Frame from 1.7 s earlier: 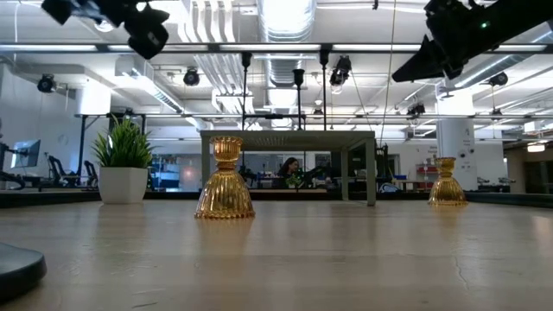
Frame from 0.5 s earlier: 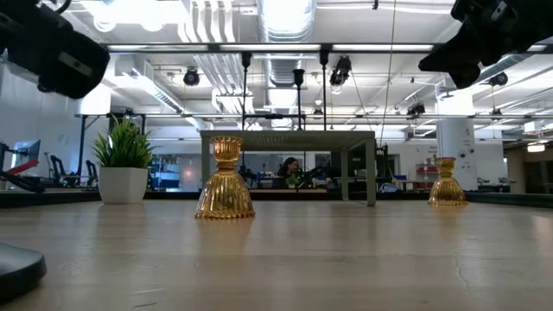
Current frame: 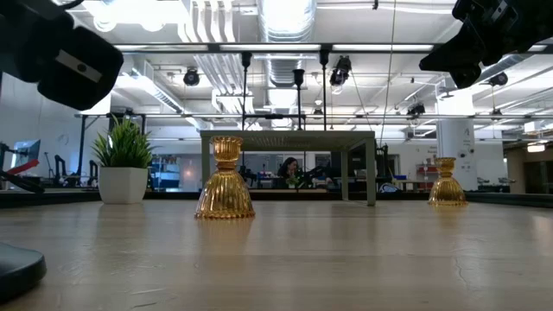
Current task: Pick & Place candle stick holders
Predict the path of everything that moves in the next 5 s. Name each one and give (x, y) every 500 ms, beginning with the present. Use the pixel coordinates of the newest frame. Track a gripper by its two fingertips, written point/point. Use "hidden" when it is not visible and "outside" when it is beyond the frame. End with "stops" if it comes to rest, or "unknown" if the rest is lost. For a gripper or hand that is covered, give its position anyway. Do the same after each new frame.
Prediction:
black thin candlestick holder: (16, 270) (16, 270) (16, 270) (16, 270) hidden hidden (262, 52) (264, 80) (261, 87) (260, 88) (263, 95)
robot's left gripper: outside outside outside outside outside outside (264, 28)/(265, 27) (265, 57)/(266, 56) (260, 65)/(261, 65) (260, 66)/(261, 66) (267, 77)/(268, 77)
robot's right gripper: (421, 66)/(420, 67) (421, 65)/(420, 66) (421, 64)/(420, 66) (421, 64)/(420, 66) (420, 64)/(419, 66) (412, 51)/(412, 52) (411, 50)/(411, 51) (412, 53)/(411, 55) (412, 53)/(411, 54) (410, 47)/(409, 48) (410, 46)/(409, 47)

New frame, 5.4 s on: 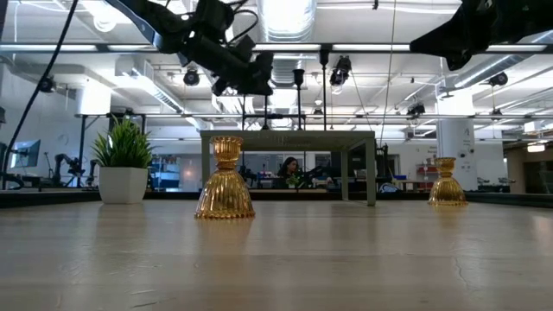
robot's left gripper: (267, 83)/(268, 83) (270, 86)/(271, 86) (271, 86)/(272, 85) (270, 87)/(272, 86) (269, 88)/(271, 87) (266, 91)/(272, 88) (253, 81)/(259, 76) (232, 53)/(234, 43) (219, 51)/(217, 38) (180, 107)/(171, 97) (188, 136)/(182, 128)
robot's right gripper: (410, 47)/(409, 49) (410, 47)/(409, 48) (410, 47)/(409, 49) (410, 48)/(410, 49) (410, 48)/(410, 49) (411, 49)/(410, 50) (412, 53)/(411, 54) (414, 62)/(414, 63) (414, 85)/(413, 86) (408, 81)/(408, 82) (406, 78)/(406, 79)

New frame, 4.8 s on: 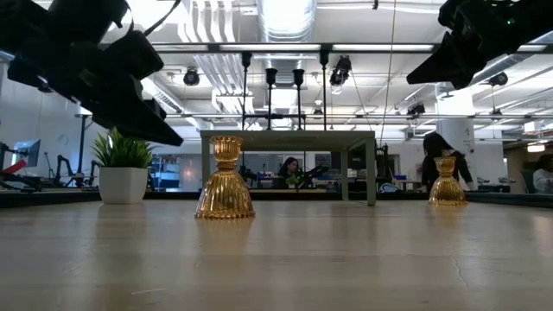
gold ribbed candle holder: (225, 178) (225, 178) (225, 178) (225, 178) (222, 171) (224, 126) (229, 76) (232, 86) (234, 97) (235, 109) (235, 114)
robot's left gripper: (183, 123)/(176, 114) (203, 155)/(198, 147) (240, 152)/(238, 143) (258, 166)/(260, 161) (260, 151)/(260, 147) (261, 93)/(262, 81) (243, 45)/(250, 40) (236, 83)/(243, 79) (247, 98)/(254, 96) (244, 106)/(251, 103) (243, 107)/(249, 105)

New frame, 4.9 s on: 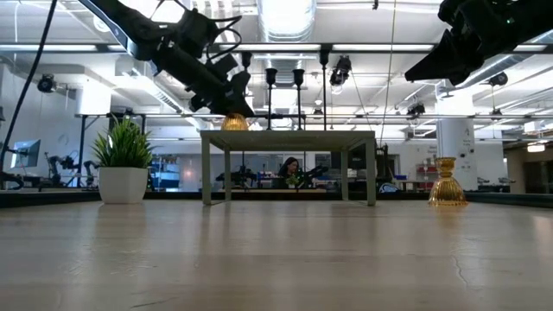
robot's left gripper: (243, 107)/(250, 105) (242, 109)/(249, 107) (241, 110)/(252, 105) (239, 109)/(253, 103) (217, 67)/(229, 54) (191, 37)/(191, 11) (179, 37)/(174, 6) (179, 36)/(174, 6) (178, 35)/(174, 7) (180, 37)/(177, 15) (179, 44)/(179, 24)
robot's right gripper: (406, 77)/(405, 78) (405, 77)/(405, 78) (405, 77)/(405, 78) (406, 77)/(405, 78) (407, 80)/(407, 81) (429, 107)/(429, 107) (464, 157)/(464, 157) (467, 171)/(467, 171) (466, 171)/(467, 171) (457, 175)/(473, 173) (443, 167)/(466, 165)

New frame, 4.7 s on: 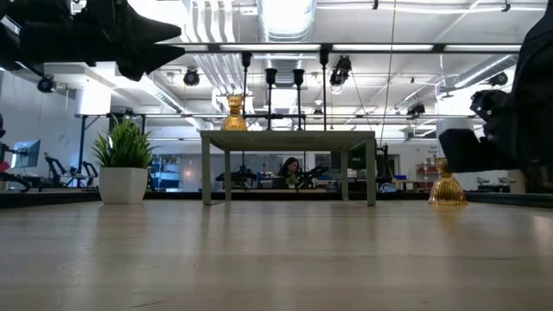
gold ribbed candle holder: (447, 181) (447, 181) (447, 181) (447, 181) (449, 179) (441, 159) (428, 127) (415, 94) (381, 78) (348, 61) (326, 69)
robot's left gripper: (180, 38)/(177, 16) (179, 44)/(179, 25) (179, 44)/(179, 25) (179, 45)/(179, 26) (179, 45)/(180, 26) (179, 43)/(179, 23) (171, 54)/(180, 35) (170, 57)/(179, 35) stops
robot's right gripper: (446, 170)/(467, 169) (446, 171)/(470, 169) (439, 172)/(468, 170) (429, 178)/(456, 175) (437, 177)/(447, 175) (432, 164)/(441, 161) (425, 139)/(433, 137) (402, 91)/(408, 91) (373, 59)/(377, 61) (334, 52)/(338, 56) (316, 64)/(320, 67)

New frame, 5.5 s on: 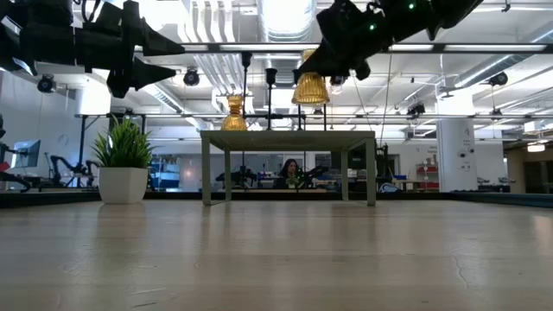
gold ribbed candle holder: (310, 78) (299, 87) (288, 99) (287, 107) stops
robot's right gripper: (302, 72)/(306, 75) (290, 82)/(295, 85) (279, 95)/(285, 97) (279, 103)/(285, 106) (278, 108)/(283, 111) (278, 109)/(285, 112) (274, 109)/(288, 114) (272, 107)/(290, 112) (278, 109)/(295, 114) (285, 99)/(301, 104) (300, 83)/(312, 90)

